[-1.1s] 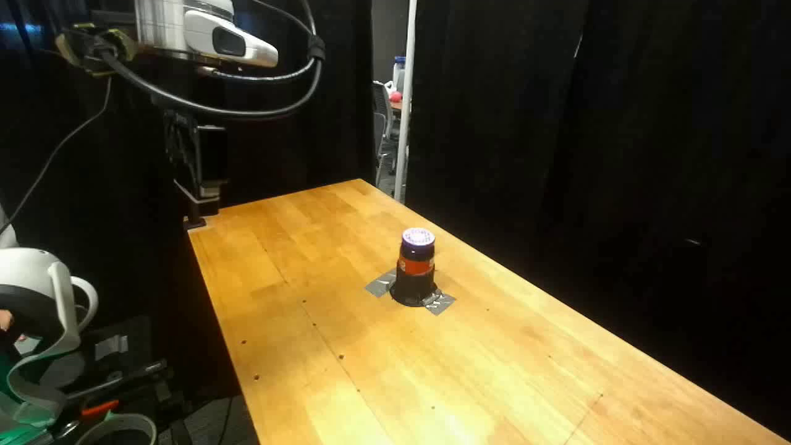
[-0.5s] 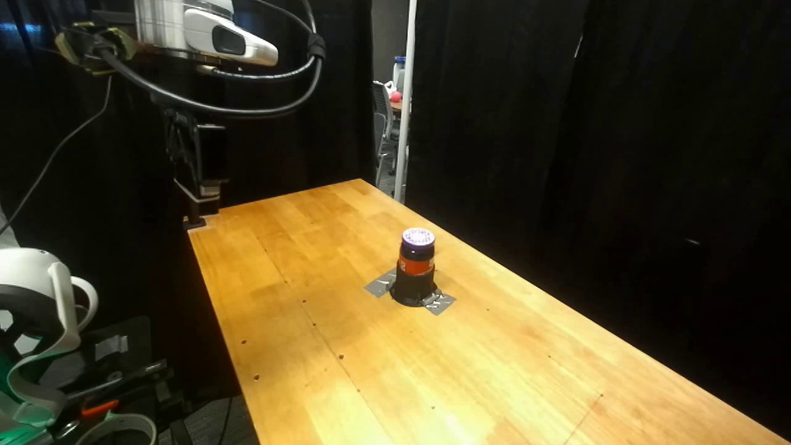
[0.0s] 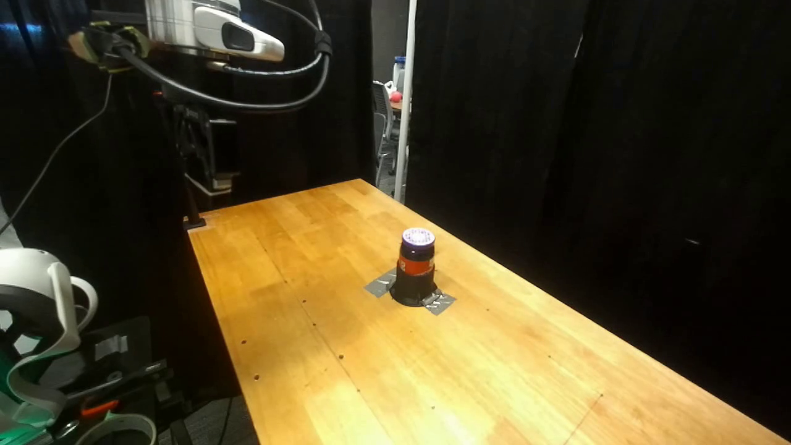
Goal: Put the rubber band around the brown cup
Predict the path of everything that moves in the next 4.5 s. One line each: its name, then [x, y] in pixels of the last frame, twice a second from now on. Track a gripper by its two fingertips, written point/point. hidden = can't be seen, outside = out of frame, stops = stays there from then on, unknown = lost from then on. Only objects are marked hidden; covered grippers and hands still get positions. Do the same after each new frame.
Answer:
rubber band: [208, 185] [312, 159] [389, 192] [419, 215] [426, 229] [427, 238] [414, 246] [402, 257] [402, 267] [412, 271]
gripper: [222, 205]/[200, 186] [328, 172]/[299, 156] [409, 203]/[380, 186] [433, 230]/[405, 211] [444, 248]/[417, 228] [441, 257]/[414, 237] [429, 262]/[402, 240] [402, 276]/[377, 250] [391, 277]/[380, 264] [386, 253]/[385, 252]

